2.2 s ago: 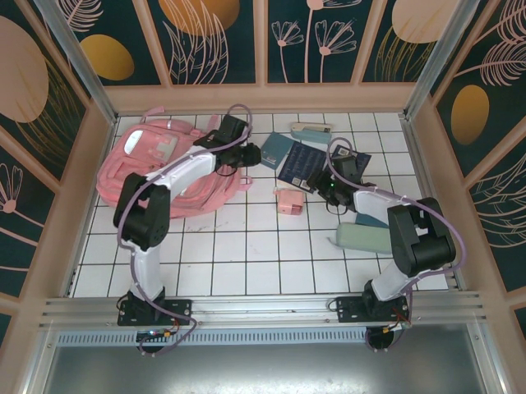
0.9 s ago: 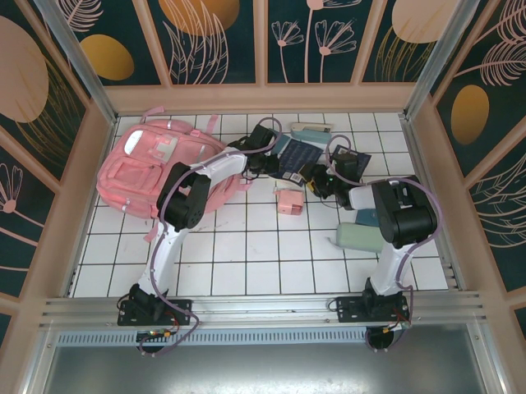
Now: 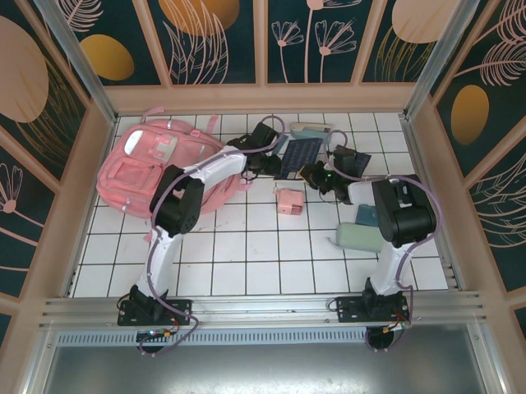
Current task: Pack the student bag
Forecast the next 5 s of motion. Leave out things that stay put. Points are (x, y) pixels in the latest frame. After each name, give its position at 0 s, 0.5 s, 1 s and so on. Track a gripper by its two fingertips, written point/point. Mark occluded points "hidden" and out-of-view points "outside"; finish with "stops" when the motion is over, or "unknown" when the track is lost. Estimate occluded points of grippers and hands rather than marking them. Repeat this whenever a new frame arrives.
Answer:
pink backpack: (168, 169) (168, 169) (168, 169) (172, 168) (181, 160) (191, 161) (195, 161) (194, 160) (194, 161) (193, 163) (193, 166)
large navy book: (298, 159) (294, 144) (279, 151) (265, 151) (247, 155) hidden hidden hidden hidden hidden hidden
robot's left gripper: (267, 168)/(275, 169) (211, 162)/(226, 163) (197, 179)/(208, 182) (205, 174)/(205, 174) (203, 140)/(203, 140) (196, 133)/(196, 133) (199, 135)/(200, 135) (194, 132)/(194, 132) (196, 133)/(196, 133) (196, 135)/(196, 135) (196, 149)/(198, 148)
robot's right gripper: (300, 172)/(301, 173) (297, 160)/(298, 162) (283, 167)/(285, 168) (272, 168)/(273, 170) (253, 171)/(254, 172) (213, 165)/(214, 166) (186, 170)/(189, 175) (191, 173)/(200, 180) (197, 177)/(198, 178) (195, 180)/(197, 182) (226, 163)/(231, 167)

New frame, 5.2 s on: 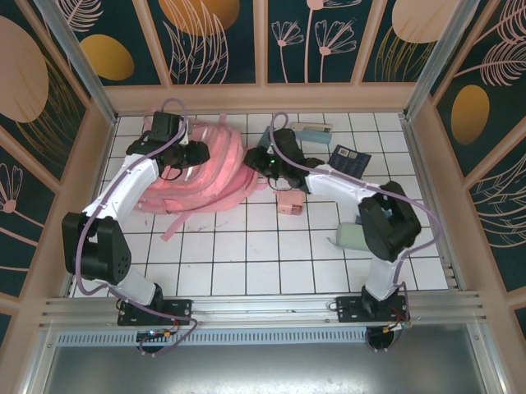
navy book with QR codes: (345, 169) (345, 169) (345, 169) (340, 170) (327, 171) (314, 173) (306, 174) (310, 173) (307, 174) (305, 163) (302, 145)
robot's left gripper: (195, 157)/(205, 154) (211, 154)/(226, 149) (250, 152)/(263, 148) (262, 158)/(275, 155) (275, 170)/(286, 167) (285, 174)/(295, 172) (286, 174)/(295, 171) (293, 174)/(298, 170) (298, 175)/(302, 171) (297, 165)/(299, 164) (294, 147)/(295, 146)
robot's right gripper: (246, 159)/(253, 163) (324, 154)/(336, 162) (357, 166)/(370, 177) (351, 163)/(363, 170) (321, 166)/(334, 171) (317, 174)/(330, 180) (313, 174)/(324, 179) (314, 174)/(325, 180) (309, 176)/(320, 182) (316, 167)/(327, 176) (316, 145)/(318, 157)

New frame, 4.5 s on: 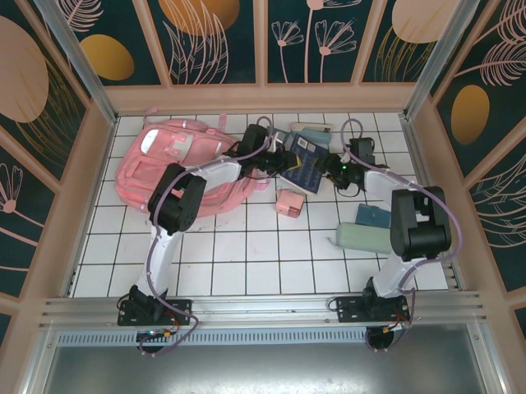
pink backpack: (186, 169) (186, 169) (186, 169) (186, 169) (186, 169) (186, 169) (186, 169) (186, 169) (189, 166) (192, 164) (195, 161)
navy book with QR codes: (305, 163) (302, 145) (300, 141) (301, 140) (300, 140) (301, 149) (297, 156) (289, 157) hidden hidden hidden
robot's left gripper: (297, 165)/(299, 164) (294, 147)/(295, 146) (294, 143)/(295, 142) (295, 141)/(295, 140) (295, 142)/(295, 140) (281, 151)/(287, 146) (229, 156)/(242, 155) (222, 171)/(223, 171) (214, 148)/(214, 148) (197, 129)/(197, 129) (197, 123)/(197, 123)
robot's right gripper: (316, 166)/(327, 176) (316, 145)/(318, 157) (310, 146)/(312, 157) (309, 143)/(310, 155) (308, 144)/(308, 151) (310, 151)/(310, 152) (304, 158)/(305, 159) (297, 158)/(298, 159) (280, 163)/(280, 164) (242, 157)/(242, 158) (211, 155)/(212, 156)

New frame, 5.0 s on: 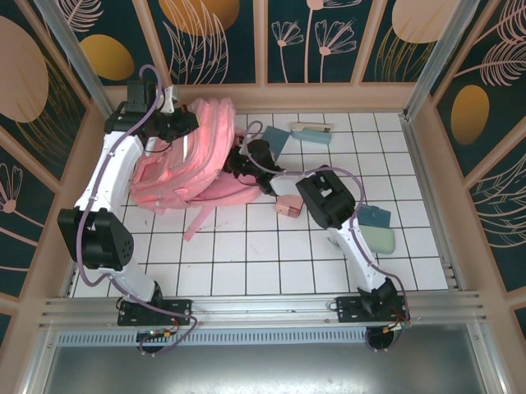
pink backpack: (195, 161) (196, 161) (196, 162) (195, 164) (194, 166) (193, 169) (190, 169) (188, 170) stops
small teal notebook: (271, 144) (271, 144) (271, 144) (271, 144) (271, 144) (271, 144) (279, 156) (290, 170) (299, 174) (308, 174) (315, 175)
robot's left gripper: (197, 123)/(197, 123) (197, 124)/(197, 124) (199, 125)/(199, 125) (198, 126)/(198, 126) (185, 133)/(185, 133) (184, 143)/(193, 140) (179, 144)/(192, 139) (213, 150)/(226, 146) (249, 168)/(260, 166) (252, 173)/(263, 170) (271, 179)/(280, 178)
robot's right gripper: (211, 155)/(212, 156) (201, 161)/(207, 167) (211, 165)/(211, 165) (200, 165)/(204, 168) (230, 151)/(236, 154) (265, 141)/(269, 143) (268, 150)/(272, 152) (287, 175)/(291, 177) (280, 148)/(285, 149) (286, 154)/(292, 155) (323, 160)/(330, 164)

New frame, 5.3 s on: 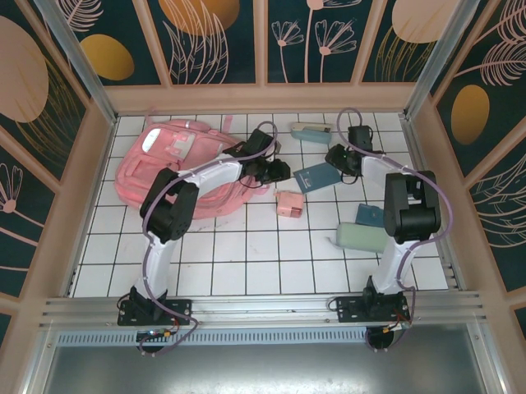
pink backpack: (186, 170) (186, 170) (186, 170) (186, 170) (186, 170) (186, 170) (186, 170) (186, 169) (188, 167) (192, 165) (195, 163)
small teal notebook: (317, 176) (319, 176) (315, 177) (309, 175) (316, 176) (309, 172) (302, 168) (294, 165) (279, 165) (247, 162) hidden
robot's left gripper: (281, 178)/(288, 176) (290, 181)/(296, 179) (291, 180)/(295, 179) (287, 176)/(291, 175) (291, 180)/(295, 179) (287, 178)/(293, 177) (242, 147)/(253, 148) (217, 174)/(226, 176) (218, 161)/(218, 161) (204, 138)/(204, 138) (195, 129)/(195, 129)
robot's right gripper: (330, 157)/(338, 162) (331, 167)/(340, 172) (325, 169)/(333, 174) (320, 170)/(325, 176) (315, 172)/(320, 177) (322, 173)/(323, 175) (315, 161)/(317, 163) (299, 162)/(301, 164) (287, 163)/(289, 165) (251, 161)/(253, 164) (212, 152)/(213, 155)

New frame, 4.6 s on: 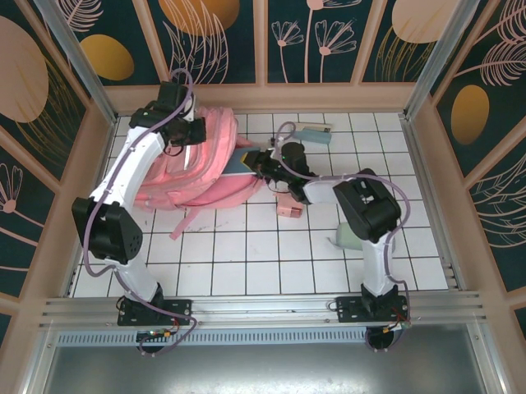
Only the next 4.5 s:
small teal notebook: (239, 162) hidden hidden (217, 164) (217, 163) hidden hidden hidden hidden hidden
robot's right gripper: (242, 158)/(243, 161) (206, 153)/(207, 155) (206, 159)/(211, 164) (214, 162)/(221, 168) (221, 162)/(223, 164) (203, 156)/(205, 158) (201, 161)/(210, 166) (212, 168)/(220, 172) (256, 158)/(266, 162) (310, 176)/(325, 184)

